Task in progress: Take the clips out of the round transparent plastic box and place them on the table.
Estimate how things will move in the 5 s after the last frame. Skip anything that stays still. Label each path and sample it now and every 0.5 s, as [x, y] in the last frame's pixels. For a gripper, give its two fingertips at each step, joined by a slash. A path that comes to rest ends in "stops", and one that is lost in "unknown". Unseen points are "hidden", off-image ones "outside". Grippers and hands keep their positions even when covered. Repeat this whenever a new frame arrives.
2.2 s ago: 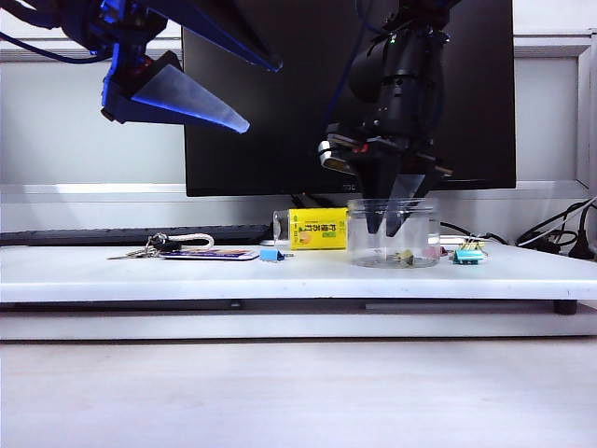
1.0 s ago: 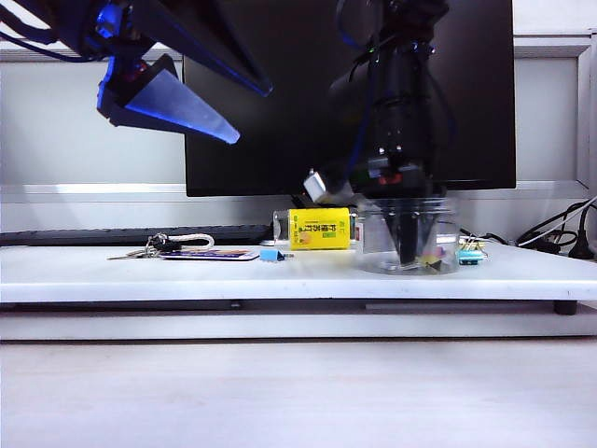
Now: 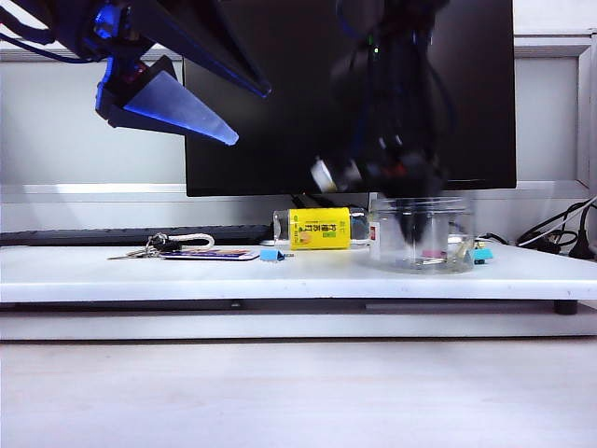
round transparent plastic box: [422, 235] [422, 235] [422, 235] [422, 235] [427, 236] stops
yellow binder clip: [456, 255] [456, 255] [456, 255] [456, 255] [458, 258] [462, 259] [467, 261] [461, 257] stops
robot's right gripper: [413, 247]/[417, 245] [405, 244]/[411, 242] [421, 245]/[427, 243] [425, 245]/[431, 242] [438, 261]/[444, 258] [442, 270]/[448, 267] [452, 265]/[457, 259] [416, 245]/[424, 241] [443, 264]/[449, 259] [450, 263]/[451, 262] [436, 223]/[437, 222]

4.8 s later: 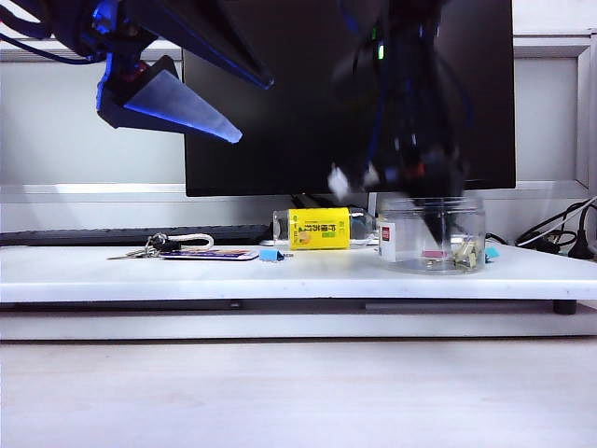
yellow binder clip: [464, 257] [464, 257] [466, 256] [470, 255] [473, 255] [465, 224] [455, 190] [520, 167] [494, 229] [531, 236] [515, 249]
robot's left gripper: [243, 135]/[271, 83] [242, 137]/[270, 84] [242, 137]/[270, 84] [243, 136]/[271, 83] [243, 135]/[271, 83] [244, 134]/[272, 82] [245, 133]/[272, 82] [244, 134]/[271, 83] [238, 135]/[269, 96] [237, 135]/[269, 96] [238, 119]/[270, 77]
robot's right gripper: [444, 248]/[445, 248] [419, 234]/[424, 232] [446, 254]/[450, 252] [452, 264]/[456, 261] [458, 271]/[458, 271] [444, 260]/[444, 259] [436, 200]/[437, 199] [500, 170]/[501, 170] [473, 233]/[474, 233] [514, 236]/[515, 236] [489, 228]/[497, 228]

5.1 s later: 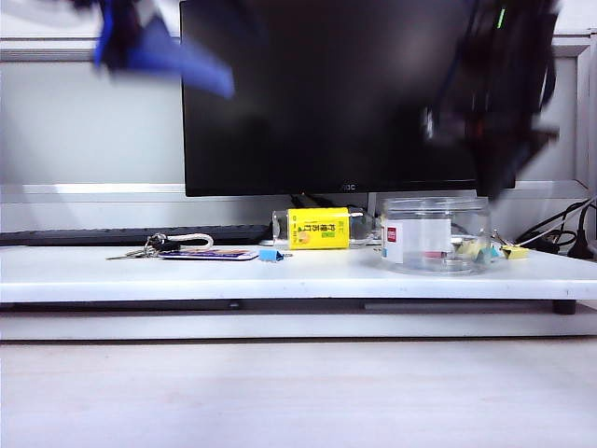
robot's left gripper: [233, 83]/[264, 38] outside outside outside outside outside outside outside outside outside outside
robot's right gripper: [483, 209]/[490, 209] outside outside outside outside outside outside outside outside outside outside

